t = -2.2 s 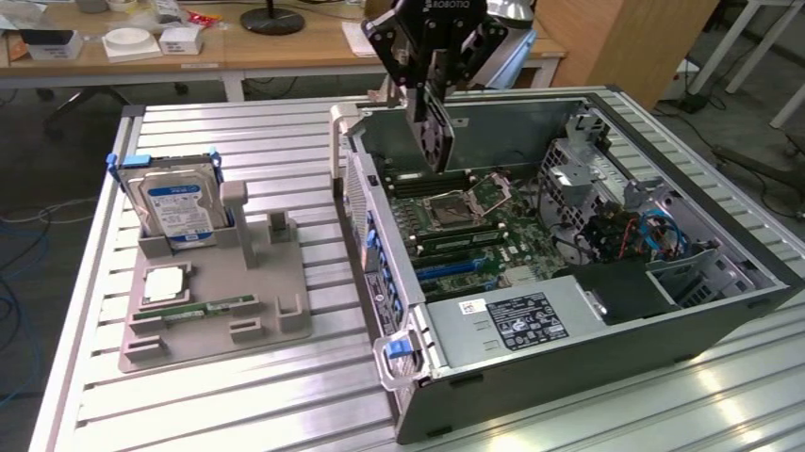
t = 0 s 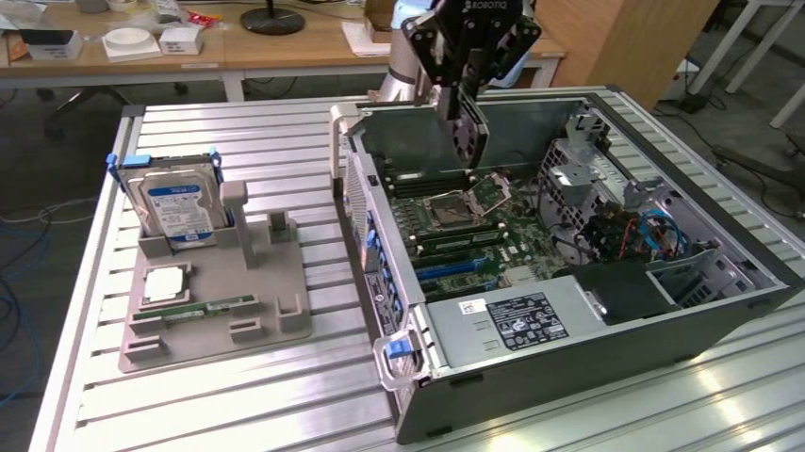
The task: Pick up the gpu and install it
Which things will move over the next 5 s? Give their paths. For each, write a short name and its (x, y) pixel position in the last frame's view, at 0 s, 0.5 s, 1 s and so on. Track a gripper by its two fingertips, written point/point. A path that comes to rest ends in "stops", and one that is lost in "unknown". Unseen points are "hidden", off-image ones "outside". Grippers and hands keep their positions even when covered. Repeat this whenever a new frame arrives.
graphics card: (462, 118) (469, 117) (475, 117) (482, 116) (488, 115) (494, 114) (500, 113) (508, 112) (514, 111) (521, 110) (527, 110)
gripper: (463, 112)/(449, 114) (469, 112)/(455, 113) (475, 111)/(462, 113) (482, 111)/(469, 112) (489, 110)/(476, 112) (495, 110)/(482, 111) (502, 109)/(489, 111) (509, 109)/(496, 110) (516, 108)/(503, 110) (523, 108)/(510, 109) (529, 107)/(517, 109)

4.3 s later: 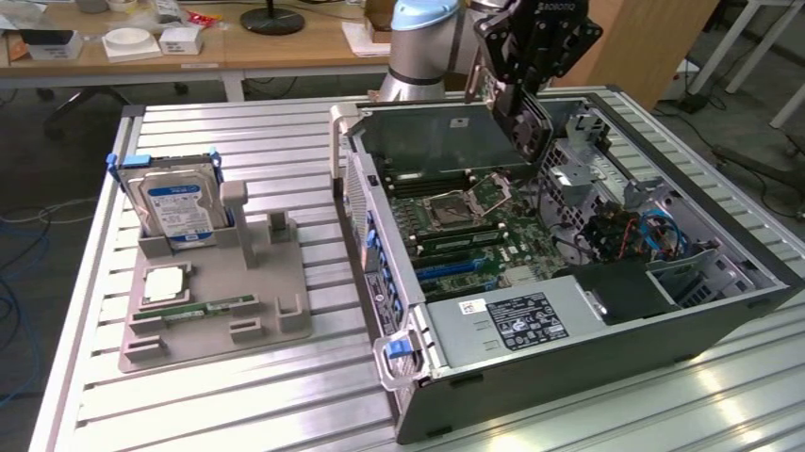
graphics card: (518, 110) (525, 110) (531, 110) (537, 110) stops
gripper: (520, 108)/(507, 109) (527, 108)/(514, 109) (533, 107)/(521, 108) (541, 107)/(529, 108) (549, 106)/(537, 107) stops

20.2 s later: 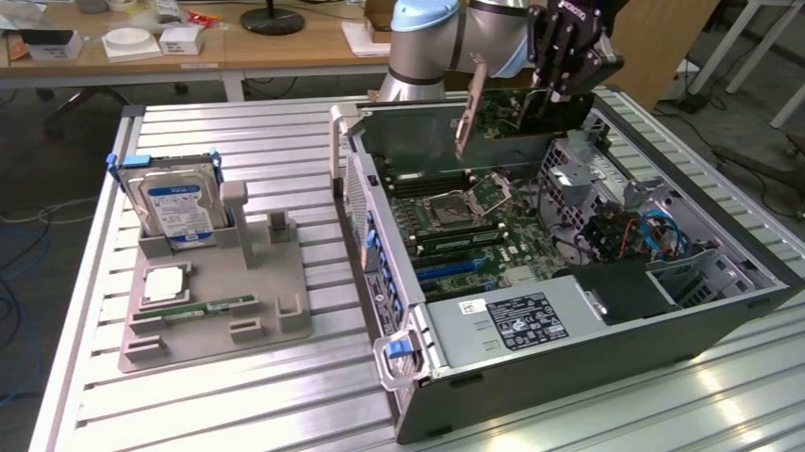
graphics card: (526, 112) (526, 112) (526, 113) (526, 113) (526, 113) (526, 113) (525, 115) (522, 119) (518, 123) (514, 126) (510, 129)
gripper: (539, 106)/(546, 114) (539, 108)/(545, 116) (539, 108)/(545, 116) (539, 108)/(545, 116) (539, 108)/(545, 116) (539, 109)/(545, 117) (538, 111)/(544, 119) (535, 115)/(541, 123) (532, 119)/(539, 127) (527, 121)/(533, 129) (519, 125)/(525, 133)

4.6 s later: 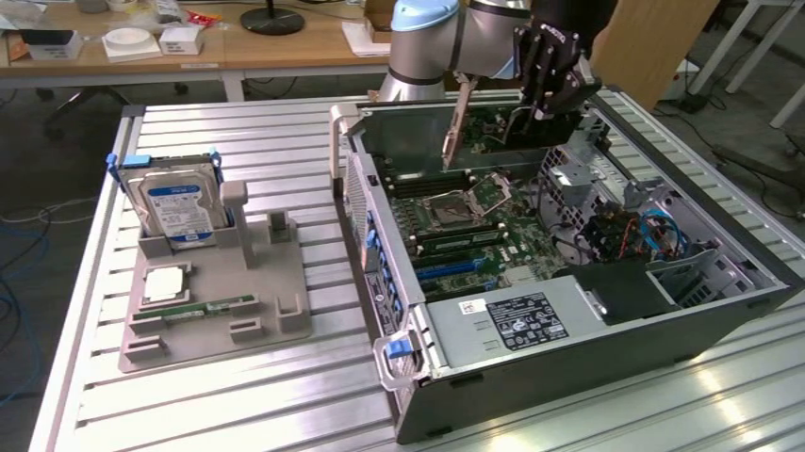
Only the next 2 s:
graphics card: (513, 127) (509, 129) (505, 132) (502, 134) (498, 136)
gripper: (525, 122)/(532, 130) (518, 126)/(524, 134) (515, 129)/(521, 137) stops

